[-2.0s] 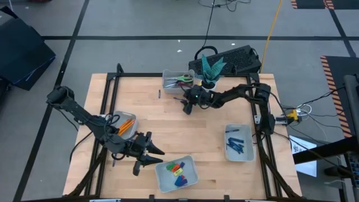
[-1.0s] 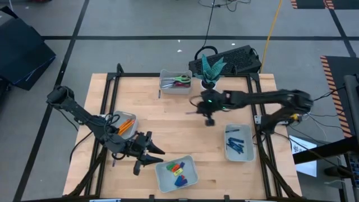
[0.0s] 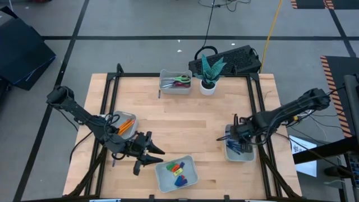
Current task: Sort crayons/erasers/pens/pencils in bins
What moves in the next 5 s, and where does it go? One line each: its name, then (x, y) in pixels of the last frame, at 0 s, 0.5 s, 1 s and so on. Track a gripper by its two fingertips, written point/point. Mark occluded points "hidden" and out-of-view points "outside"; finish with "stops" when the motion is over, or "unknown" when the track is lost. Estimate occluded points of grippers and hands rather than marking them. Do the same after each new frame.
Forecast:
robot's left gripper: (165, 154)/(164, 161) (165, 154)/(164, 161) (165, 154)/(164, 161) (165, 154)/(164, 161) (168, 139)/(167, 145) (172, 121)/(171, 125) (153, 174)/(155, 177) outside (118, 188)/(123, 191) (109, 164)/(114, 167) (113, 163)/(118, 165)
robot's right gripper: (239, 141)/(239, 138) (224, 134)/(222, 126) (228, 125)/(227, 118) stops

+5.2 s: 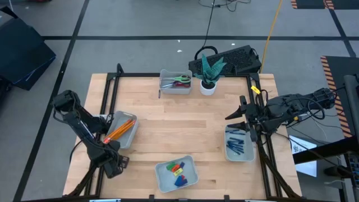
blue pen: hidden hidden hidden hidden (171, 143) (192, 126) (194, 120) stops
robot's left gripper: (112, 160)/(118, 162) (116, 161)/(117, 162) (121, 170)/(122, 170) (138, 166)/(138, 166) (168, 146)/(168, 146) (197, 125)/(198, 126) (190, 120)/(191, 121) (169, 106)/(177, 110) (150, 92)/(158, 94) (155, 94)/(163, 96) (158, 96)/(158, 96)

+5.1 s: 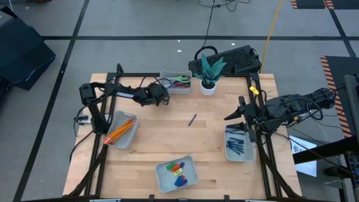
blue pen: (192, 120) (192, 120) (192, 120) (192, 120) (192, 120) (192, 120) (192, 120) (201, 121) (212, 124) (221, 127) (224, 127)
short blue pen: hidden hidden hidden hidden hidden (164, 109) (185, 120) (219, 148) (217, 149) stops
robot's left gripper: (157, 97)/(158, 97) (165, 107)/(165, 108) (175, 107)/(176, 107) (168, 101)/(168, 108) (162, 106)/(162, 110) (161, 112)/(161, 113) (177, 117)/(178, 118) (200, 124)/(200, 124) (199, 116)/(199, 119) (164, 105)/(165, 109) (136, 104)/(137, 107)

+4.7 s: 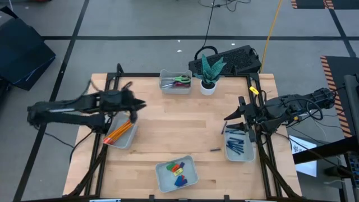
blue pen: (235, 143) (235, 143) (235, 143) (235, 143) (235, 143) (235, 143) (235, 143) (235, 143) (238, 146) (240, 149) (240, 149)
gray bin of blue pens: (240, 143) (240, 143) (240, 143) (240, 143) (240, 143) (240, 143) (240, 143) (240, 143) (243, 149) (246, 152) (246, 153)
robot's left gripper: (147, 102)/(148, 105) (136, 107)/(137, 110) (138, 111)/(138, 114) stops
robot's right gripper: (226, 126)/(225, 119) (226, 126)/(225, 119) (226, 126)/(225, 119) (226, 126)/(225, 119) (226, 126)/(225, 119) (230, 118)/(228, 111) (210, 102)/(212, 98) (218, 114)/(222, 111) (228, 130)/(232, 128) (220, 126)/(224, 126) (221, 127)/(224, 127)

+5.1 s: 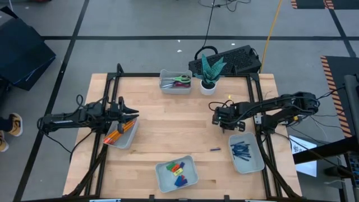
blue pen: (223, 127) hidden hidden hidden hidden (231, 157) (227, 161) hidden hidden hidden hidden
robot's right gripper: (222, 126)/(224, 127) (222, 124)/(223, 124) (222, 117)/(222, 117) (226, 125)/(226, 124) (232, 141)/(232, 141) (234, 158)/(234, 158) (232, 163)/(232, 163) (228, 170)/(228, 170) (232, 166)/(232, 166) (234, 158)/(235, 158) (239, 158)/(240, 157)

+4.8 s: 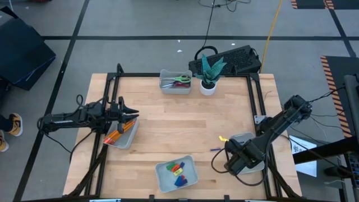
blue pen: hidden hidden hidden hidden (236, 158) (236, 158) (236, 158) (236, 158) (236, 158) (236, 158) (234, 150)
robot's right gripper: (237, 159)/(238, 159) (241, 155)/(242, 155) (240, 156)/(243, 155) (216, 158)/(217, 153) (213, 152)/(213, 148) (217, 150)/(217, 147) (217, 148)/(217, 147) (227, 145)/(227, 145) (247, 152)/(246, 152) (245, 151)/(245, 149) (241, 141)/(242, 136)

